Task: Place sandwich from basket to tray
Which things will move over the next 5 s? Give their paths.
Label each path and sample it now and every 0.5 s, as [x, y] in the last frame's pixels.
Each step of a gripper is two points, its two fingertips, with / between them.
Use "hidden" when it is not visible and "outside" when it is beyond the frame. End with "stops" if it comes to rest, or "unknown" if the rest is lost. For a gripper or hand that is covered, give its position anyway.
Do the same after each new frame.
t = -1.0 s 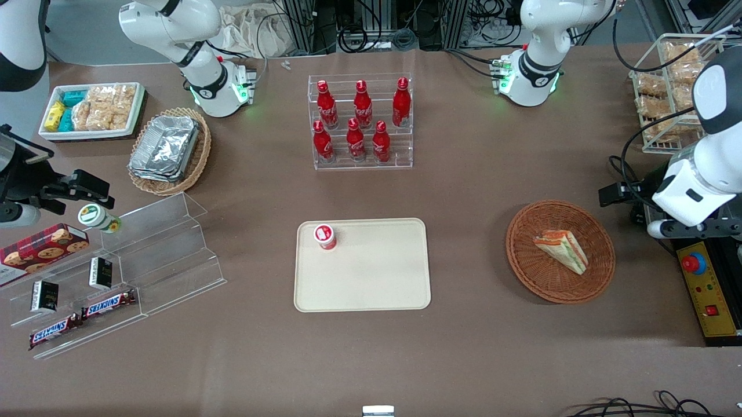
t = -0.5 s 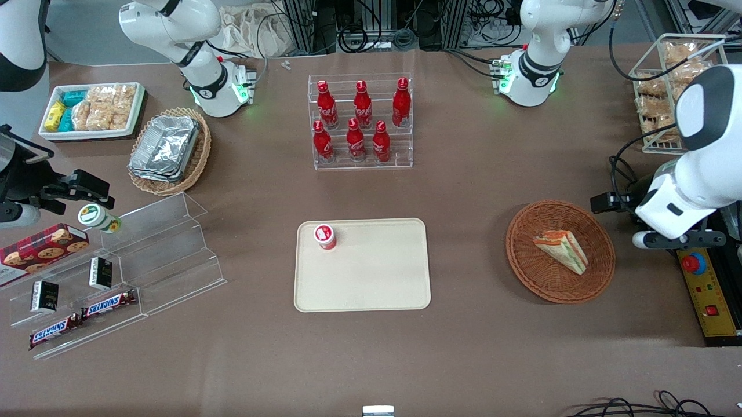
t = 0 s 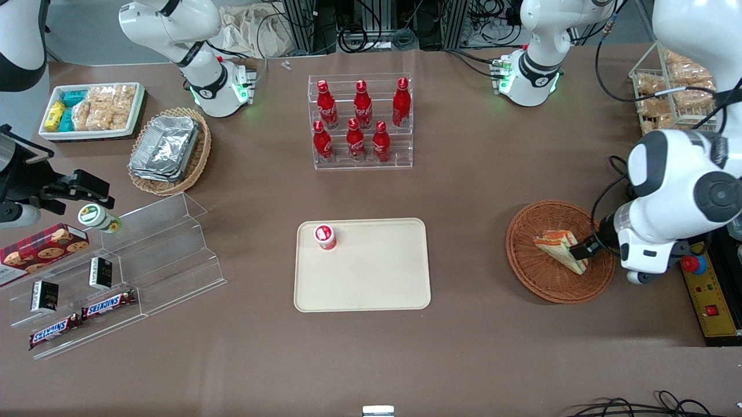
wrapped triangular sandwich: [562, 249] [562, 249] [562, 249] [561, 249] [567, 244] [573, 239] [491, 236] hidden hidden hidden [407, 255]
gripper: [575, 253]/[602, 232] [564, 254]/[583, 230] [561, 254]/[577, 229] [560, 256]/[564, 245] [574, 257]/[577, 250] [583, 241]/[587, 235] [485, 228]/[491, 226] [410, 237]/[416, 237] [403, 244]/[408, 244] [402, 249]/[417, 249] [406, 257]/[441, 253]

